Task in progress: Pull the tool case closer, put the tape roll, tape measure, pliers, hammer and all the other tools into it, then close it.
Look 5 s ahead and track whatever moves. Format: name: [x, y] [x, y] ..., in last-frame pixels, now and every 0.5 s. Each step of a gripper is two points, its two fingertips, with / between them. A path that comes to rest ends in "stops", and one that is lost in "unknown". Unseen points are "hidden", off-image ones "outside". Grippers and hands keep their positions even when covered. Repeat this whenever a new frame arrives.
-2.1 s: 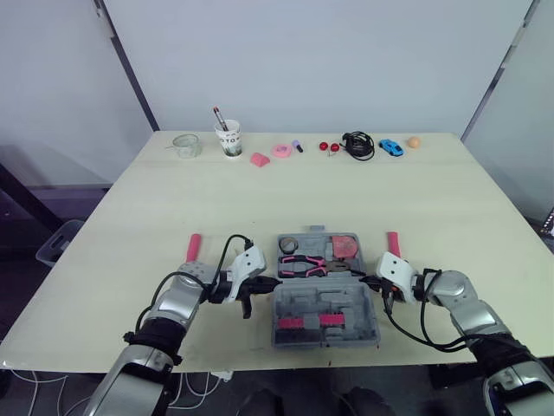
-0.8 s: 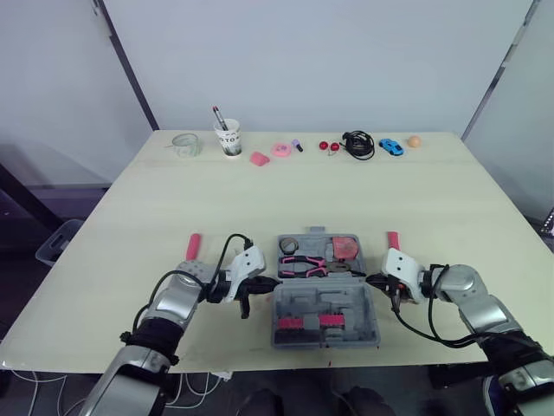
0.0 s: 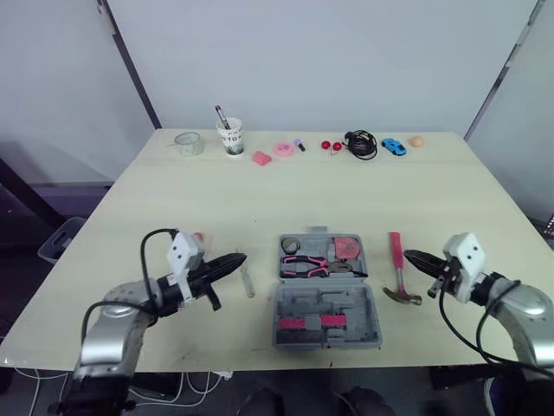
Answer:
clear tester screwdriver: [247, 275] [247, 275] [247, 275] [247, 275] [247, 275] [247, 275] [247, 275] [243, 274] [238, 275] [249, 264] [283, 275]
left gripper: [245, 254]/[247, 257] [165, 289]/[197, 305] [146, 300]/[179, 312] [150, 299]/[186, 309] [187, 279]/[227, 285] [217, 269]/[256, 271] [228, 269]/[262, 270] [234, 271]/[250, 271] [235, 273]/[241, 273] [249, 263]/[254, 265] [286, 273]/[289, 278]
right gripper: [403, 254]/[405, 251] [449, 314]/[481, 300] [464, 327]/[497, 314] [447, 329]/[471, 304] [410, 323]/[421, 283] [393, 307]/[402, 266] [387, 299]/[396, 257] [384, 299]/[392, 257] [383, 303]/[389, 260] [389, 310]/[394, 266] [399, 311]/[406, 269]

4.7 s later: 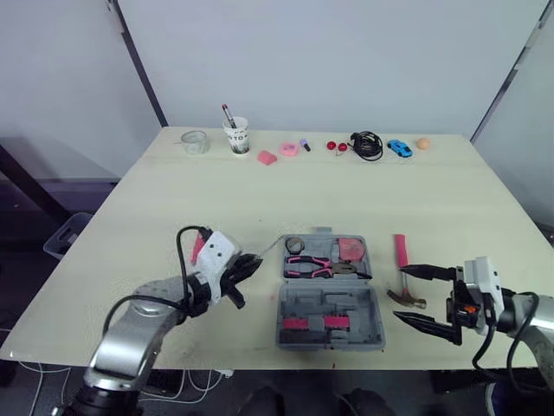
clear tester screwdriver: [258, 257] [300, 287] [307, 290] [312, 291] [316, 291] [321, 291] stops
left gripper: [259, 256]/[263, 259] [304, 285]/[306, 290] [307, 290]/[309, 296] [314, 290]/[315, 296] [321, 290]/[322, 296] [325, 290]/[327, 296] [328, 286]/[327, 301] [332, 267]/[331, 288] [330, 268]/[331, 282] [326, 285]/[327, 288] [317, 278]/[318, 282]
right gripper: [393, 312]/[398, 269] [403, 310]/[411, 269] [403, 310]/[412, 269] [403, 311]/[412, 270] [403, 312]/[413, 271] [402, 312]/[412, 271] [401, 312]/[411, 271] [399, 313]/[409, 272] [398, 313]/[409, 271] [398, 311]/[409, 270] [401, 305]/[415, 268]

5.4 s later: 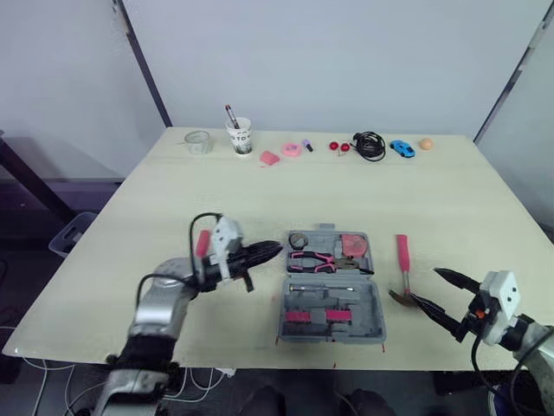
pink-handled hammer: [402, 270] [402, 270] [402, 270] [402, 270] [402, 270] [403, 269] [408, 264] [412, 259] [391, 269] [341, 294] [332, 298]
left gripper: [281, 244]/[283, 247] [173, 277]/[205, 288] [192, 274]/[219, 294] [212, 271]/[232, 301] [248, 260]/[258, 299] [272, 252]/[276, 296] [272, 253]/[275, 298] [273, 253]/[273, 300] [264, 256]/[263, 303] [246, 260]/[242, 306] [239, 261]/[236, 305]
right gripper: [410, 294]/[434, 270] [444, 315]/[474, 297] [425, 295]/[455, 281] [406, 275]/[437, 264] [399, 273]/[429, 267] [399, 274]/[425, 270] [405, 271]/[423, 267] [412, 268]/[422, 264] [396, 277]/[400, 271] [354, 299]/[355, 290] [343, 301]/[344, 294]

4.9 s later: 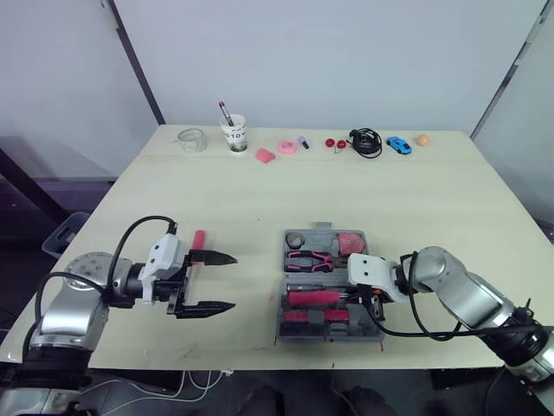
left gripper: [238, 261]/[235, 305] [244, 262]/[241, 306] [248, 262]/[244, 307] [251, 263]/[247, 308] [249, 264]/[248, 308] [220, 261]/[236, 294] [164, 280]/[196, 294] [149, 276]/[183, 283] [147, 272]/[180, 274] [165, 266]/[189, 268] [183, 261]/[199, 263]
right gripper: [345, 301]/[345, 294] [336, 302]/[337, 295] [329, 300]/[329, 294] [321, 298]/[321, 294] [325, 290]/[325, 287] [369, 269]/[376, 263] [423, 297]/[450, 278] [424, 307]/[446, 282] [418, 312]/[436, 281] [403, 309]/[416, 273] [387, 307]/[396, 265]

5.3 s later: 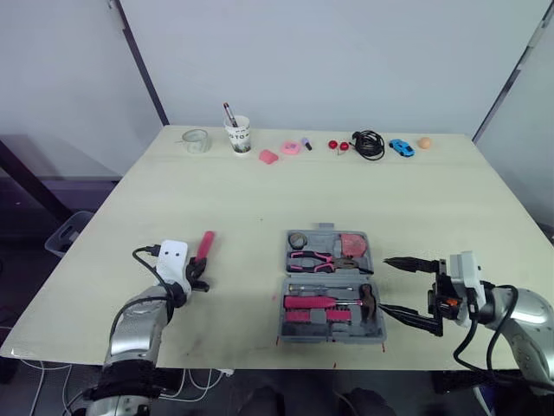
pink-handled screwdriver: [197, 265] [228, 287] [225, 299] [226, 301] [228, 301] [228, 301] [227, 301] [226, 302] [221, 300] [212, 288] [214, 273]
left gripper: [194, 257]/[205, 259] [224, 279]/[236, 280] [217, 290]/[234, 290] [204, 282]/[238, 289] [222, 269]/[221, 310] [233, 272]/[197, 297] [235, 278]/[200, 290] [235, 286]/[209, 288] [225, 287]/[214, 289] [214, 280]/[207, 287] [214, 269]/[218, 275]
right gripper: [378, 305]/[383, 260] [377, 308]/[381, 264] [376, 314]/[380, 268] [374, 311]/[379, 266] [370, 305]/[376, 260] [369, 302]/[375, 257] [369, 302]/[375, 257] [369, 301]/[375, 257] [369, 300]/[375, 256] stops

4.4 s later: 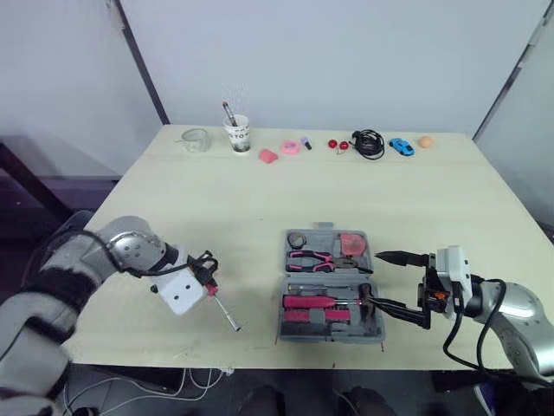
pink-handled screwdriver: [211, 291] [214, 276] [219, 277] [224, 288] [226, 289] [227, 289] [223, 289] [235, 281] [260, 266] [308, 297] [327, 318]
left gripper: [214, 283]/[205, 289] [214, 271]/[216, 277] [216, 273]/[224, 276] [218, 281]/[231, 282] [212, 284]/[240, 286] [212, 281]/[243, 282] [215, 281]/[234, 281] [231, 275]/[240, 279] [255, 263]/[262, 273] [301, 292]/[304, 304] [324, 314]/[324, 325]
right gripper: [367, 298]/[374, 255] [366, 299]/[372, 254] [366, 300]/[371, 255] [365, 301]/[370, 256] [365, 302]/[370, 258] [364, 303]/[370, 258] [366, 304]/[370, 259] [369, 306]/[373, 261] [374, 309]/[377, 263] [384, 317]/[389, 272] [393, 324]/[398, 279]

